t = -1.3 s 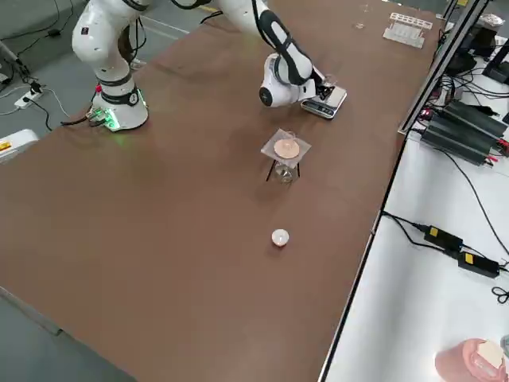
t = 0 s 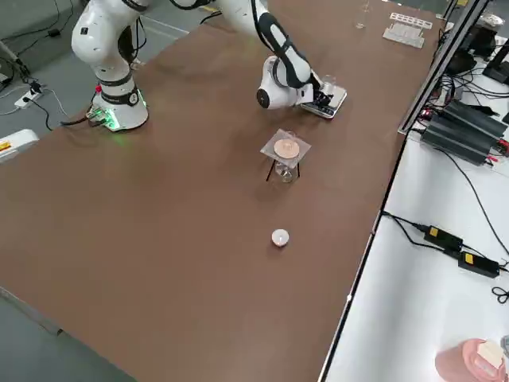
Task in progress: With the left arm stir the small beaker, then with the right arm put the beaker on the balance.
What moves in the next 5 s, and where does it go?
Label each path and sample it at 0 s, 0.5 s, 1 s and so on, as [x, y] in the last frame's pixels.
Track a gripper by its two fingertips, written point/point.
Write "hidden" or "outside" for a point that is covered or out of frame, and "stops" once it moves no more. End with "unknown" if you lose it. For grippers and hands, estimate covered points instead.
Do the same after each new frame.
black two-finger gripper: [332, 98]/[321, 81] [337, 91]/[325, 76] [341, 85]/[329, 71] [342, 83]/[331, 69] [342, 80]/[333, 67] [340, 78]/[333, 65] [338, 76]/[334, 63] [331, 73]/[330, 60] [321, 70]/[324, 56] [311, 67]/[318, 52] [300, 65]/[310, 49]

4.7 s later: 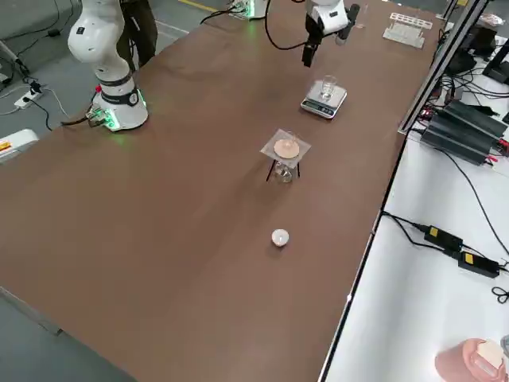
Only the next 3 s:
black two-finger gripper: [307, 66]/[316, 51] [295, 64]/[306, 47] [282, 62]/[297, 44] [270, 60]/[288, 41] [262, 57]/[280, 39] [254, 54]/[273, 37] [247, 51]/[266, 35]

